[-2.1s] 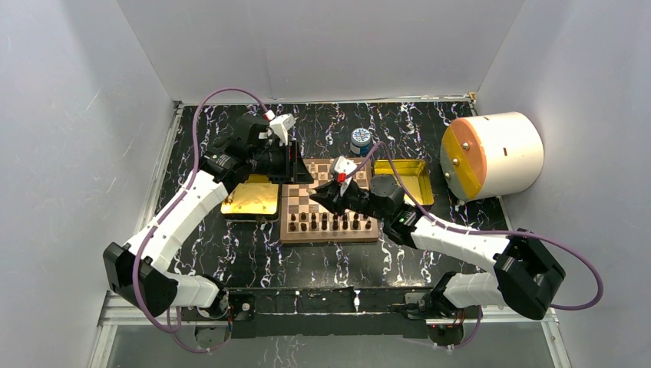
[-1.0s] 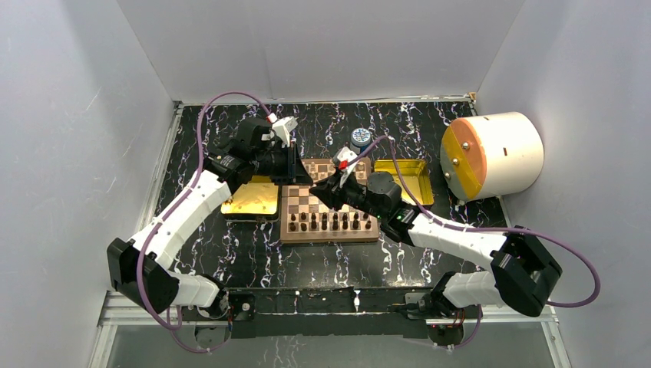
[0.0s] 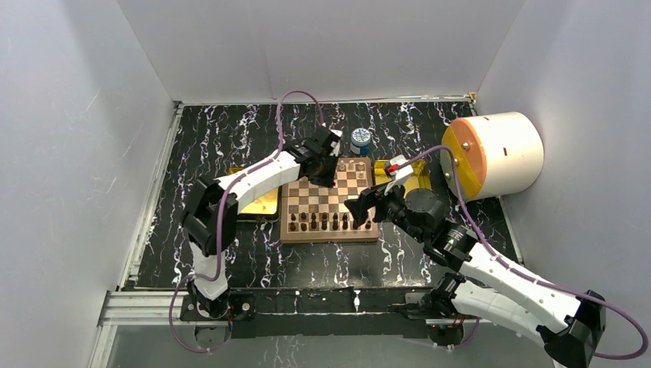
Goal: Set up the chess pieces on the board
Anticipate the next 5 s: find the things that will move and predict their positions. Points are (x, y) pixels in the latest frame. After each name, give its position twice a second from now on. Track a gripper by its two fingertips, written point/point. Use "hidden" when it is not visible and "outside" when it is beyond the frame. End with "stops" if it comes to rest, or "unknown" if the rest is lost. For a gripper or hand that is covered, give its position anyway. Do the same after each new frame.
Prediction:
robot's left gripper: (329, 185)/(332, 185) (334, 185)/(337, 186) (335, 185)/(338, 186) (332, 185)/(339, 186) (309, 166)/(321, 166) (254, 164)/(282, 162) (233, 189)/(263, 190) stops
robot's right gripper: (346, 200)/(370, 188) (349, 205)/(373, 192) (351, 202)/(377, 191) (353, 200)/(380, 191) (348, 200)/(374, 193) (339, 200)/(350, 196) (330, 193)/(337, 191) (335, 183)/(344, 181) (336, 189)/(339, 188) (337, 180)/(339, 179) (340, 175)/(342, 174)

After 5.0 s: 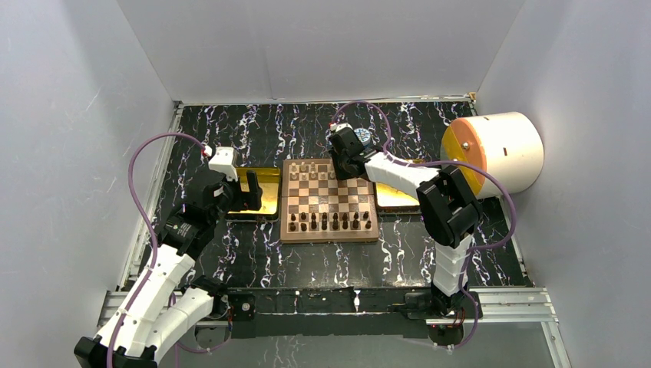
robot's left gripper: (232, 187)/(262, 189) (232, 187)/(262, 189) (231, 187)/(262, 189) (231, 187)/(261, 189) (231, 187)/(261, 189) (231, 187)/(262, 189) (231, 193)/(257, 193) (229, 192)/(241, 192) (231, 191)/(239, 192) stops
robot's right gripper: (340, 174)/(342, 174) (340, 173)/(343, 173) (340, 174)/(344, 174) (339, 173)/(343, 172) (340, 175)/(346, 174) (338, 176)/(347, 174) (338, 170)/(352, 168) (336, 183)/(356, 176) (336, 185)/(355, 178) stops

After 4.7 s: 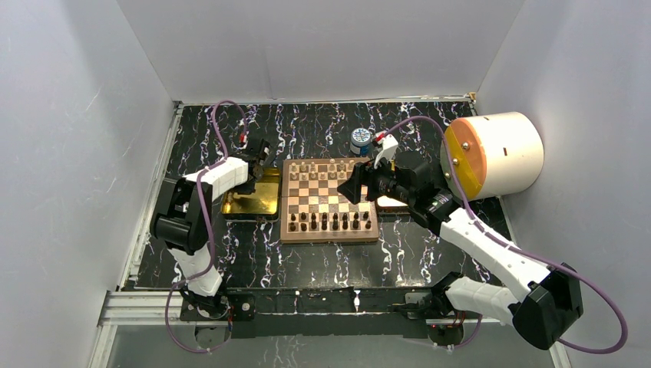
robot's left gripper: (231, 191)/(236, 192) (230, 192)/(234, 193) (229, 194)/(234, 195) (235, 193)/(240, 194) (239, 194)/(247, 195) (243, 194)/(252, 194) (242, 195)/(252, 194) (247, 196)/(253, 196) (246, 200)/(254, 198) (244, 199)/(253, 197) (246, 195)/(255, 192)

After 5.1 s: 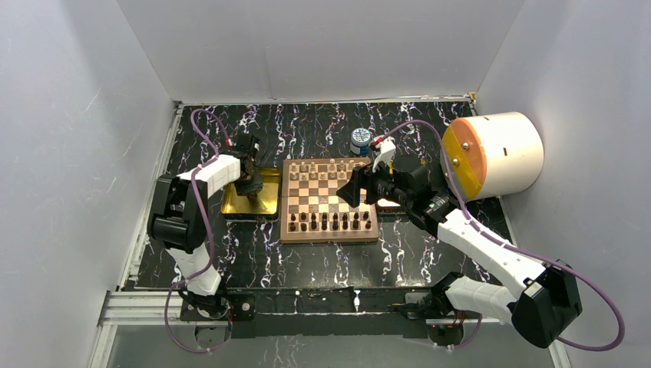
tall light wooden chess piece: hidden hidden hidden (271, 162) (304, 187) (314, 195) (318, 196) (319, 197) (319, 199) (320, 199) (326, 189)
robot's left gripper: (247, 194)/(254, 192) (250, 196)/(254, 195) (250, 191)/(255, 190) (271, 178)/(275, 179) (302, 199)/(304, 202) (307, 207)/(308, 211) (311, 207)/(312, 211) stops
robot's right gripper: (338, 191)/(356, 183) (337, 191)/(356, 183) (336, 192)/(354, 185) (328, 177)/(348, 171) (326, 169)/(336, 168) (322, 175)/(328, 177) (321, 180)/(327, 183) (320, 184)/(323, 186) (321, 186)/(324, 187) (321, 189)/(324, 190) (321, 191)/(322, 191)

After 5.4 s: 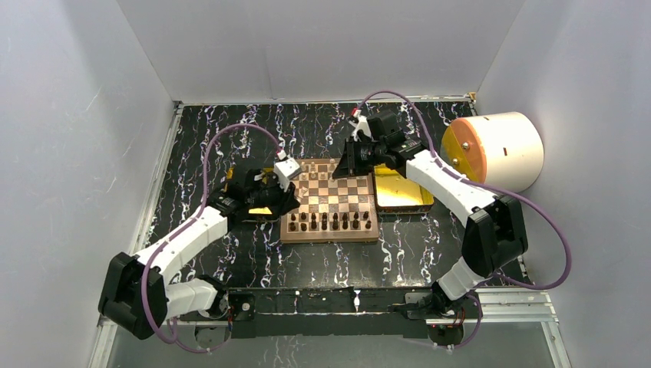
tall light wooden chess piece: (332, 180) hidden hidden hidden hidden hidden hidden hidden (350, 167) stops
robot's left gripper: (298, 201)/(300, 204) (283, 193)/(286, 196) (281, 191)/(284, 194) (281, 191)/(284, 194) (281, 191)/(284, 194) (281, 192)/(284, 195) (282, 193)/(285, 196) (290, 195)/(293, 196) (300, 196)/(303, 196) (302, 200)/(304, 200) (303, 205)/(306, 205)
robot's right gripper: (334, 175)/(335, 175) (354, 168)/(356, 168) (351, 173)/(353, 173) (351, 173)/(353, 172) (350, 172)/(353, 171) (350, 173)/(354, 172) (348, 173)/(355, 171) (337, 163)/(348, 157) (316, 209)/(316, 188) (306, 206)/(304, 189) (302, 206)/(299, 192)

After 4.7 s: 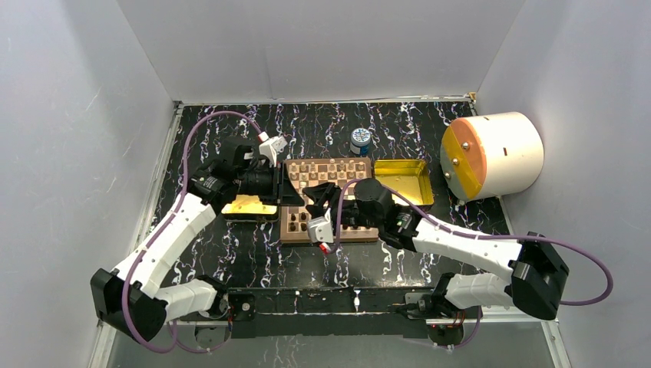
robot's left gripper: (302, 203)/(305, 203) (304, 205)/(306, 205) (296, 190)/(305, 190) (296, 176)/(304, 176) (305, 180)/(314, 179) (310, 182)/(314, 182) (312, 184)/(312, 184) (302, 183)/(310, 182) (275, 177)/(285, 175) (271, 187)/(281, 186) (269, 187)/(279, 187)
robot's right gripper: (305, 207)/(302, 191) (301, 203)/(299, 196) (300, 203)/(300, 197) (307, 191)/(309, 186) stops

